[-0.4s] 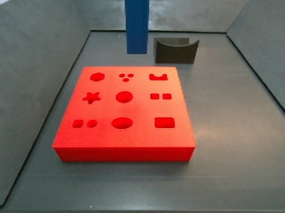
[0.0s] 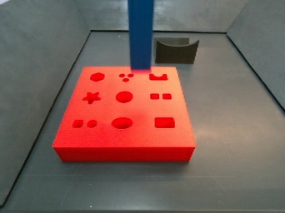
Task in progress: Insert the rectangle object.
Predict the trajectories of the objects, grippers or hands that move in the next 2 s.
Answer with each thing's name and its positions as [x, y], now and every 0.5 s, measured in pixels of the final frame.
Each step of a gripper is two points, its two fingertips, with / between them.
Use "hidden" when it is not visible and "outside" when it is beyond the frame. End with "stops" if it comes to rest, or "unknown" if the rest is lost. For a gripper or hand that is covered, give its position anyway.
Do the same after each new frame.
blue rectangular peg: [141, 25] [161, 65] [174, 78] [169, 84] [164, 98]
robot gripper: outside [148, 41]/[179, 42] [161, 57]/[192, 56] [156, 64]/[187, 63] [151, 83]/[179, 82]

